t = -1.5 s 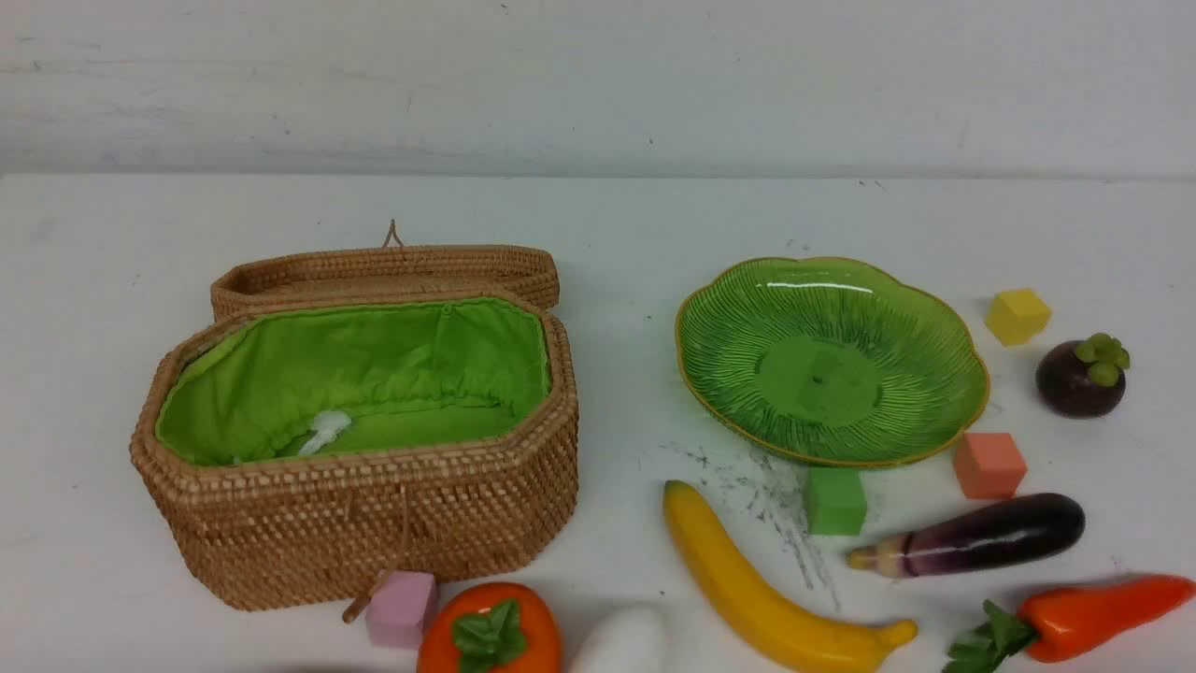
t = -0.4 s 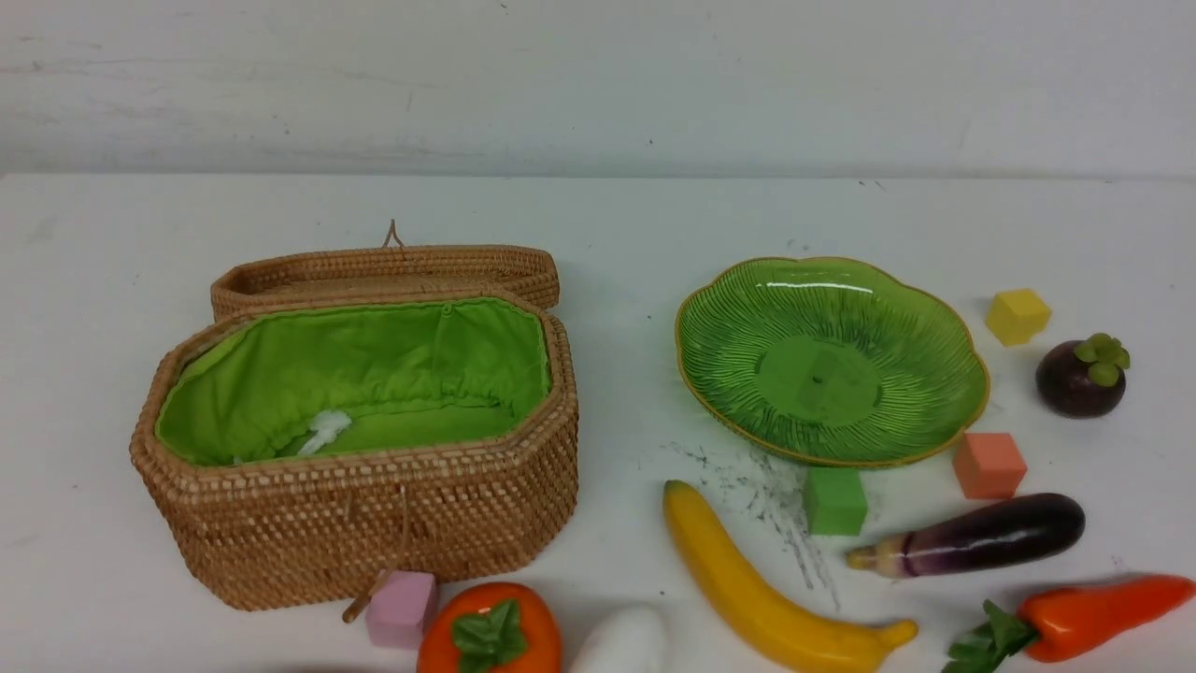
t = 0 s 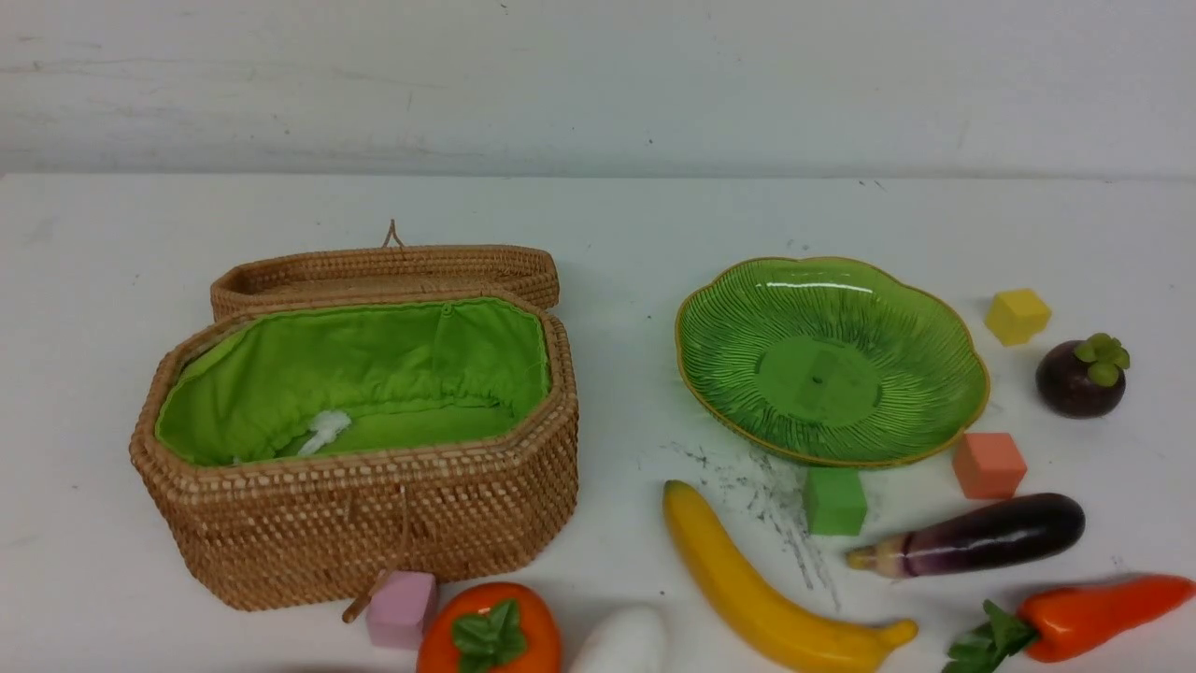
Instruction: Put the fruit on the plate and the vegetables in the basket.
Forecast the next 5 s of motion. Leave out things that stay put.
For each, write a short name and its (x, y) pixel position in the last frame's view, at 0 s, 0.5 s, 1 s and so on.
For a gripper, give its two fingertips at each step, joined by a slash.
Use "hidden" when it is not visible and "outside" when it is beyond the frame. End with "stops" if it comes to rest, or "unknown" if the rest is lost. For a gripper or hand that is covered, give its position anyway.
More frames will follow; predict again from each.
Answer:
robot's left gripper: outside outside outside outside (79, 552)/(133, 551) outside outside outside outside outside outside

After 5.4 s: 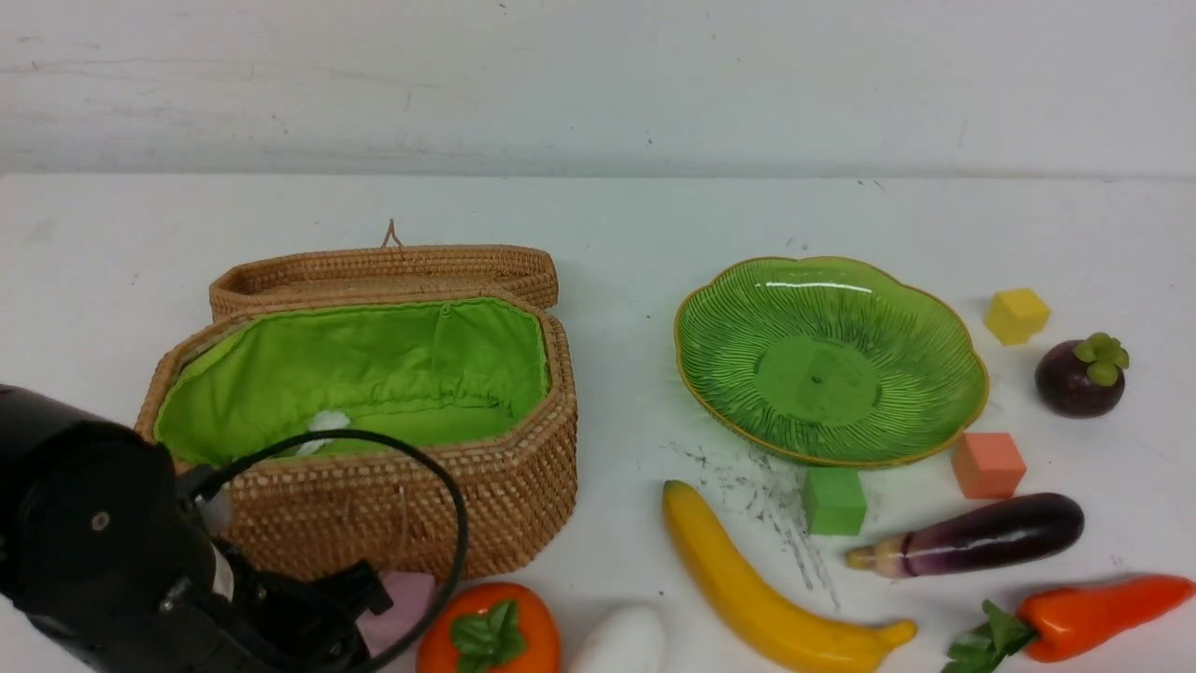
orange-yellow mango: hidden hidden (383, 658) (559, 351) (699, 325) (751, 340) (751, 343) (751, 346) (751, 350) (775, 316) (850, 320)
robot's left gripper: outside outside (328, 671)/(433, 631) (517, 342)/(604, 321) (672, 309)/(745, 293) (727, 316)/(795, 305) (727, 323)/(794, 311) (727, 324)/(793, 313) (726, 328)/(793, 316) (713, 329)/(797, 317) (673, 266)/(761, 266)

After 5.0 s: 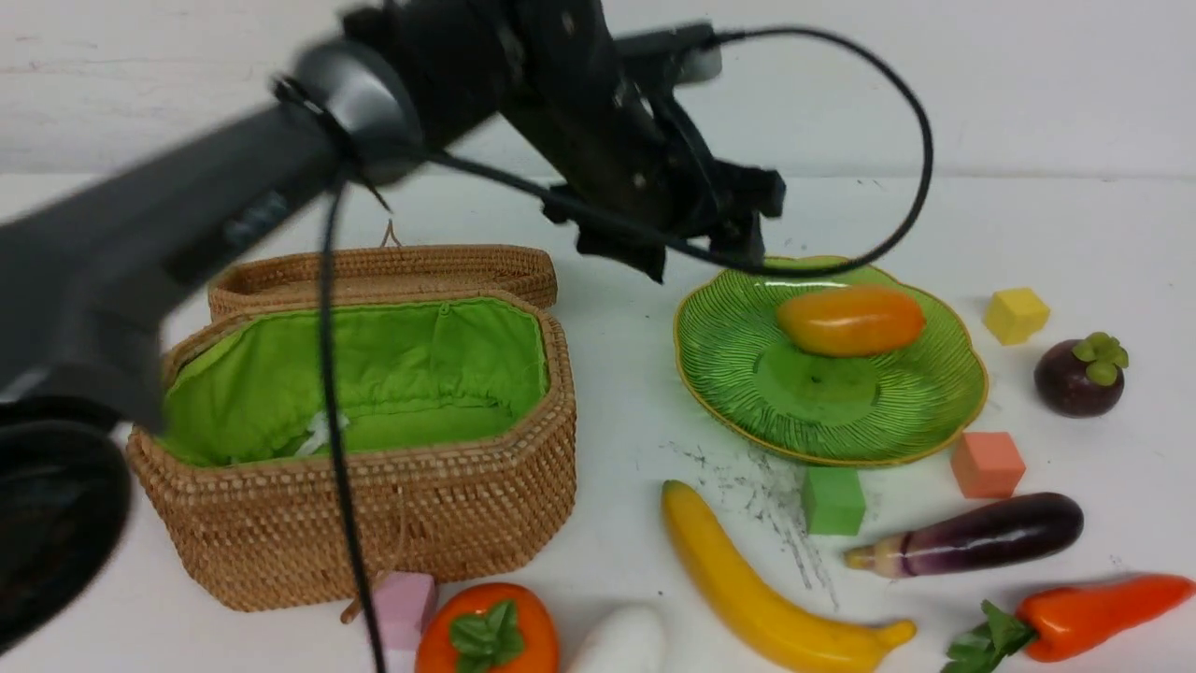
orange-yellow mango: (850, 320) (908, 378) (888, 374) (893, 374) (927, 381) stops
orange persimmon: (490, 641) (490, 641) (490, 641) (490, 641) (490, 641) (490, 641) (499, 632) (503, 632) (509, 633) (516, 635) (540, 622)
white radish: (613, 662) (613, 662) (613, 662) (613, 662) (613, 662) (613, 662) (613, 662) (619, 662) (635, 664) (652, 666) (686, 669)
robot's left gripper: (673, 266)/(761, 266) (546, 237)/(635, 248) (393, 614)/(484, 632) (397, 653)/(490, 619) (365, 659)/(452, 614) outside/(475, 641) outside/(494, 650) outside/(494, 657) (466, 647)/(466, 646) outside/(511, 618) outside/(539, 623)

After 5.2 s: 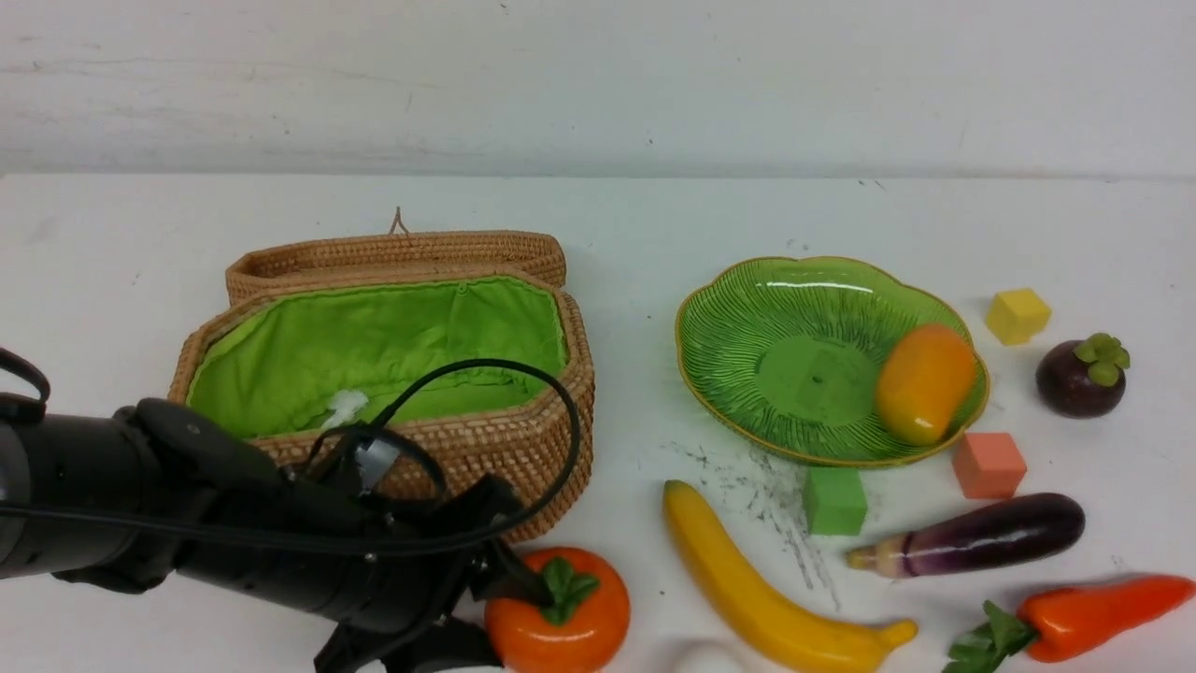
orange persimmon: (557, 611) (558, 577) (578, 498) (696, 276) (750, 335) (754, 359) stops
white radish: (706, 671) (694, 671) (685, 671) (685, 671) (681, 671) (699, 671) (701, 671) (688, 671) (701, 671) hidden hidden
robot's left gripper: (502, 662)/(550, 612) (514, 663)/(557, 617) (494, 558)/(542, 514) (694, 266)/(742, 233) (693, 333)/(739, 314) (689, 297)/(767, 268) outside (499, 303)/(609, 292) (555, 632)/outside outside (546, 671)/outside

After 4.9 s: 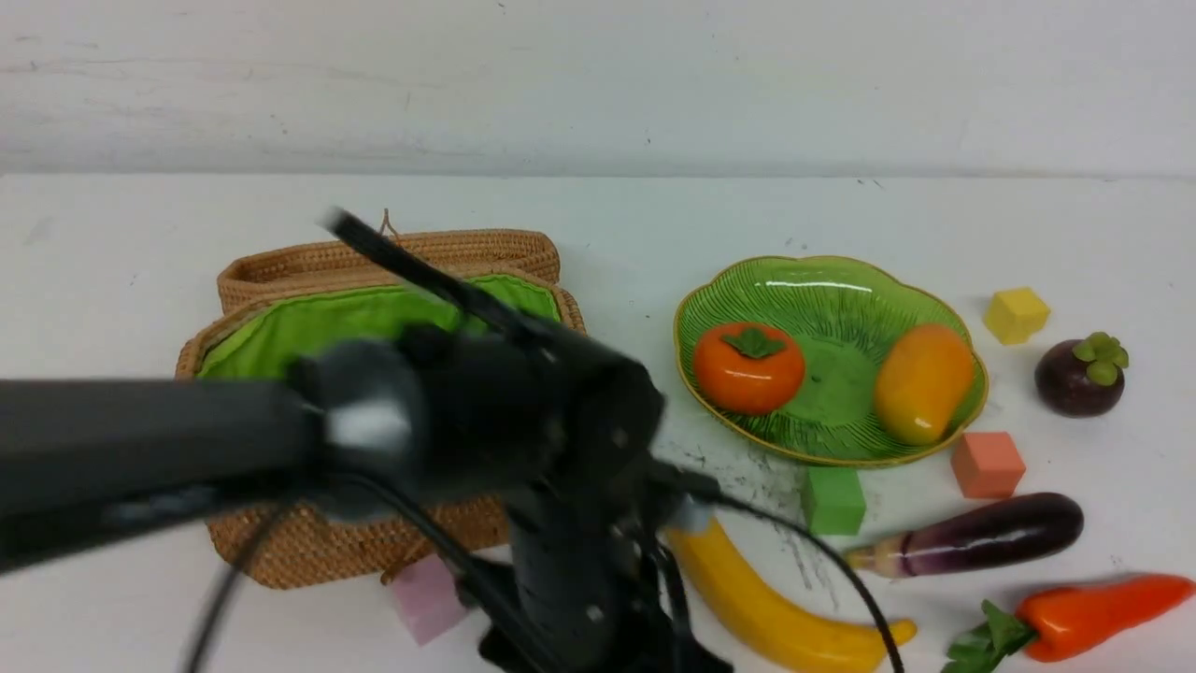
white radish: hidden (325, 299) (359, 336) (383, 410) stops
robot's left gripper: outside (288, 266)/(374, 269) (325, 330)/(391, 362) (256, 279)/(355, 320) (72, 315)/(127, 325) outside outside outside outside stops

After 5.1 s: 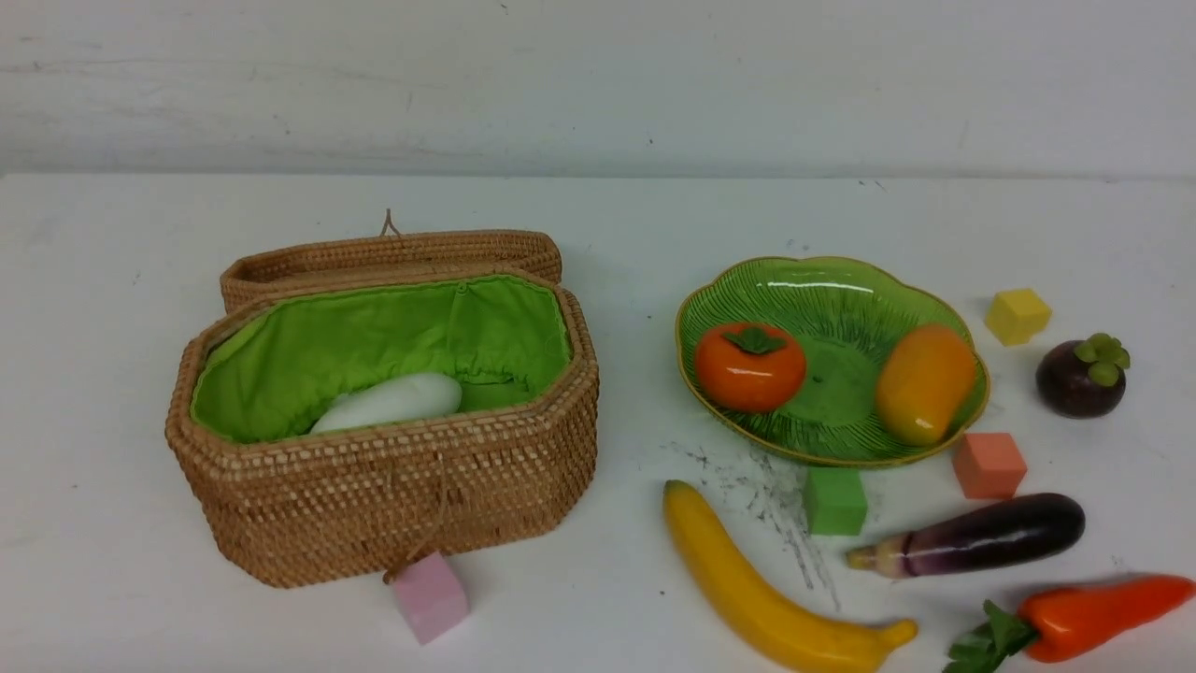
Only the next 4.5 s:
yellow banana: (764, 598) (764, 598) (764, 598) (764, 598) (764, 598) (764, 598) (793, 495) (822, 393) (838, 354) (837, 378)
robot's right gripper: outside outside outside outside (822, 526)/(866, 501) (727, 632)/(782, 583) (704, 591)/(744, 573) (810, 265)/(846, 286) (793, 280)/(854, 319) (1043, 237)/(1136, 278)

